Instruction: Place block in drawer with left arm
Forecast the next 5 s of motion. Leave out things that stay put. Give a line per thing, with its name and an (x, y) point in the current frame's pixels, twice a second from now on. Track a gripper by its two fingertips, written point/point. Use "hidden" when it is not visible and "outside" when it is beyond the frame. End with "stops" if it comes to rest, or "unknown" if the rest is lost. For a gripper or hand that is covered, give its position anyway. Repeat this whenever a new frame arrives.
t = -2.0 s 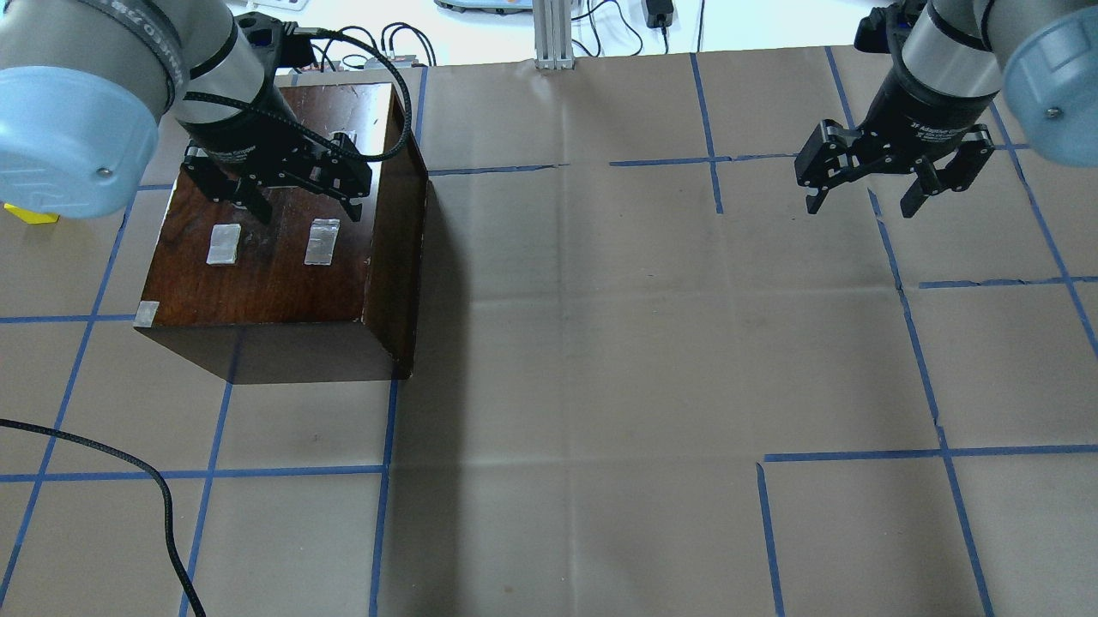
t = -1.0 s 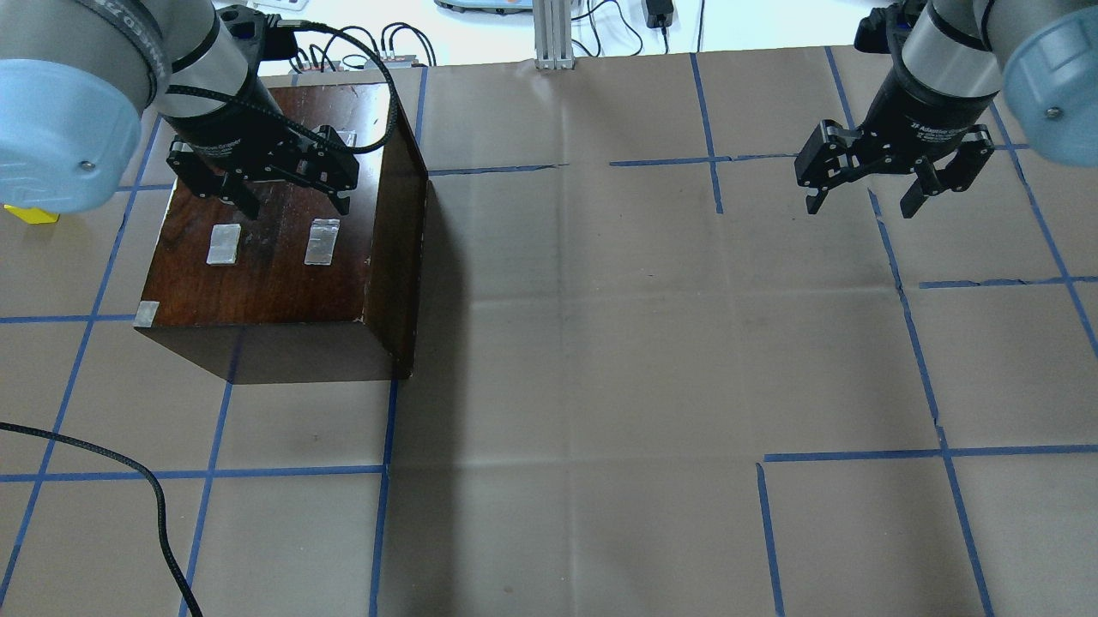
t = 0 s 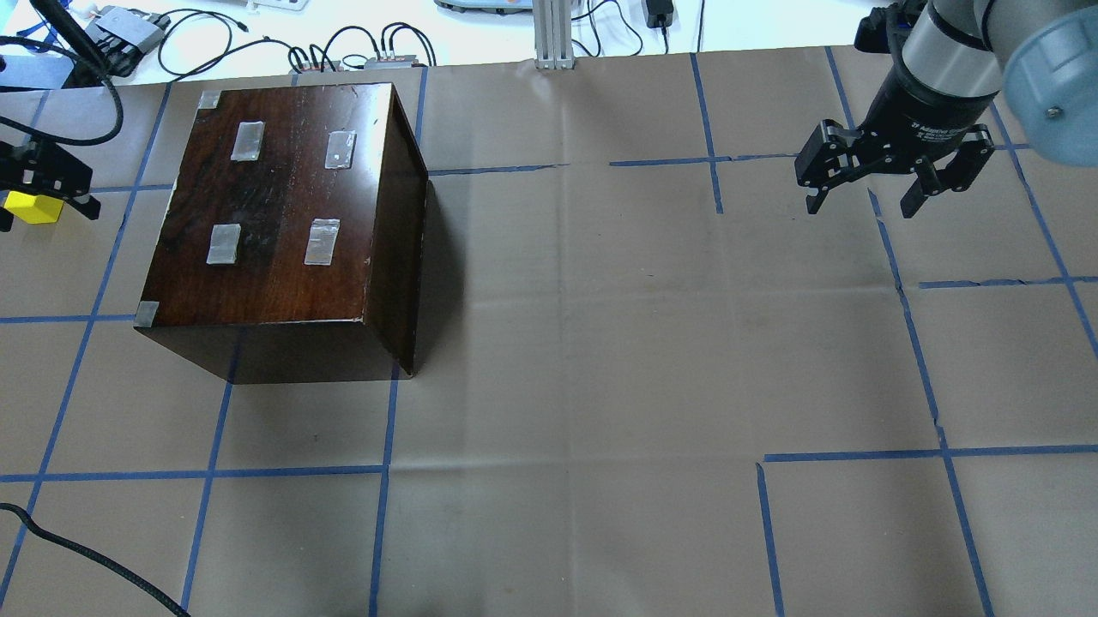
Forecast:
robot's left gripper: (12, 220)/(92, 211) outside/(55, 211) (31, 232)/(89, 220) (68, 242)/(118, 228) (94, 252)/(141, 237) (109, 255)/(155, 240) (124, 258)/(168, 244) (128, 258)/(173, 245) (124, 254)/(169, 242) (117, 252)/(163, 241) (104, 251)/(152, 241)

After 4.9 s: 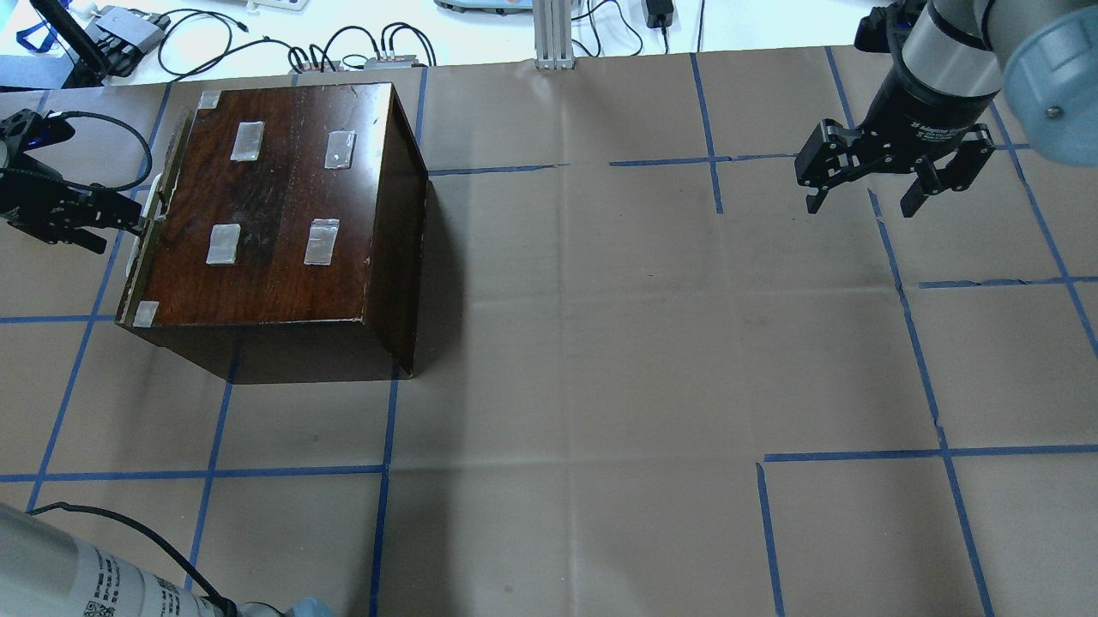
wooden drawer: (209, 230) (196, 230) (185, 231) (171, 231) (159, 234) (150, 236) stops
robot's left gripper: (106, 251)/(154, 241) (88, 255)/(137, 245) (74, 256)/(125, 247) (64, 256)/(116, 246) (47, 260)/(99, 249) (34, 261)/(88, 254) (25, 259)/(81, 253) (15, 252)/(72, 246) outside/(50, 227) outside/(18, 191) outside

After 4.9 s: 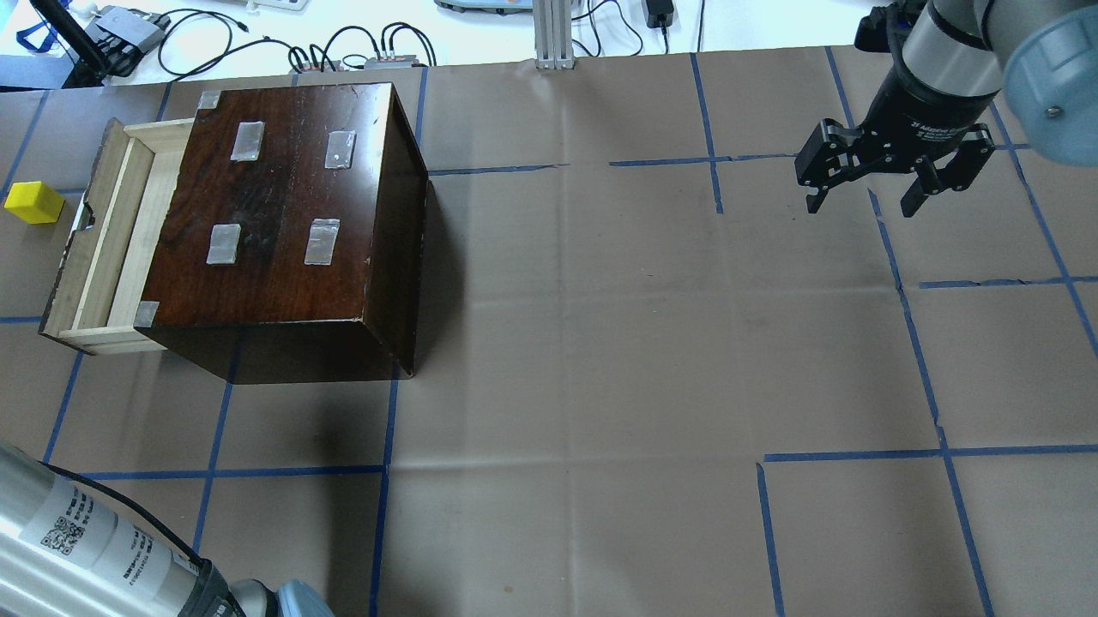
yellow block: (34, 202) (34, 202) (34, 202) (34, 202) (34, 202) (24, 196) (2, 176) hidden (9, 168) (57, 184) (112, 201)
robot's left gripper: outside outside outside/(20, 202) outside/(44, 215) (17, 223)/(60, 220) (25, 222)/(52, 220) outside/(12, 194) outside outside/(17, 183) (70, 208)/(108, 197) (114, 227)/(151, 216)

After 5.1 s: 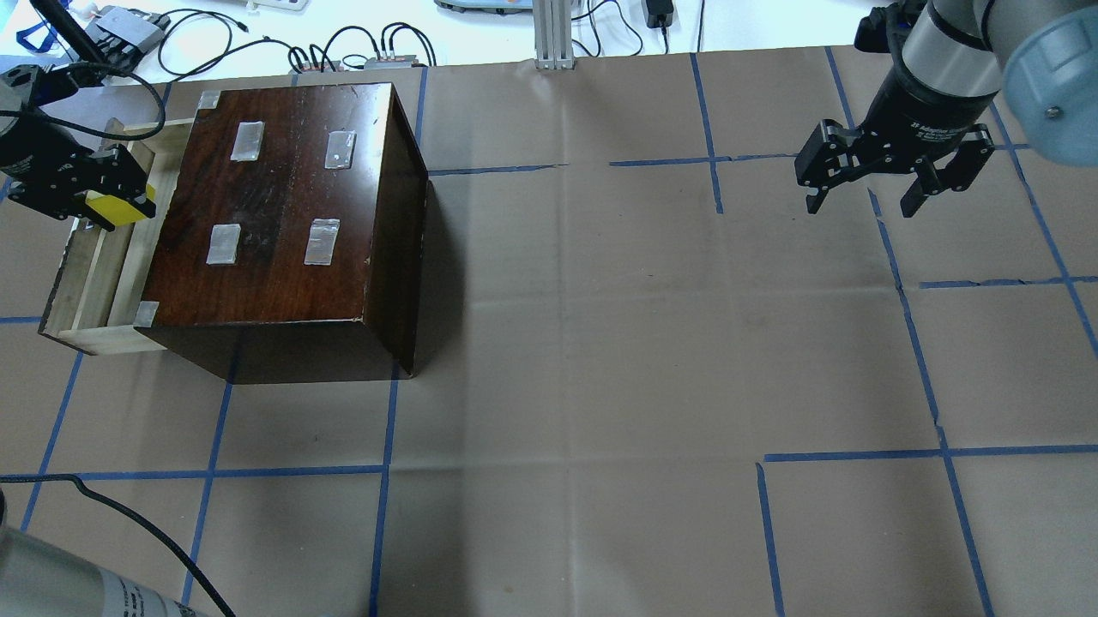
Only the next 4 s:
yellow block: (120, 204) (138, 220) stops
robot's left gripper: (116, 228)/(153, 217) (111, 228)/(158, 214) (74, 207)/(140, 189) (48, 188)/(123, 169) (140, 169)/(220, 149) (241, 207)/(324, 194) (260, 234)/(343, 222) stops

